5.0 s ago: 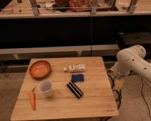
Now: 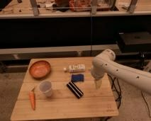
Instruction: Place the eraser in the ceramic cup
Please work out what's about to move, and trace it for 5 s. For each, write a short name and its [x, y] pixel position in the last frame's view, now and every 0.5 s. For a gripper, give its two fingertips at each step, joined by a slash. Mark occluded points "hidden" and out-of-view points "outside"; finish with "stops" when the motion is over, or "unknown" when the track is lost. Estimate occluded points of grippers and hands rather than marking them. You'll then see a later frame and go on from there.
robot's right gripper: [96, 86]/[89, 71] [94, 87]/[86, 72] [92, 88]/[83, 73] [89, 89]/[81, 74] [87, 89]/[79, 75] [85, 91]/[77, 77] [84, 91]/[76, 78] [83, 92]/[75, 78] [82, 93]/[74, 79] [81, 93]/[73, 79] [80, 93]/[72, 80]

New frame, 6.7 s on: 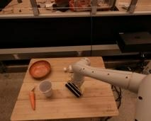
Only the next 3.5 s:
robot's right gripper: [80, 92]/[67, 83] [81, 92]/[65, 89] [80, 91]/[64, 92] [79, 89]/[64, 91] [81, 86]/[66, 90] [81, 88]/[67, 92] [80, 89]/[66, 93] [76, 91]/[70, 93]

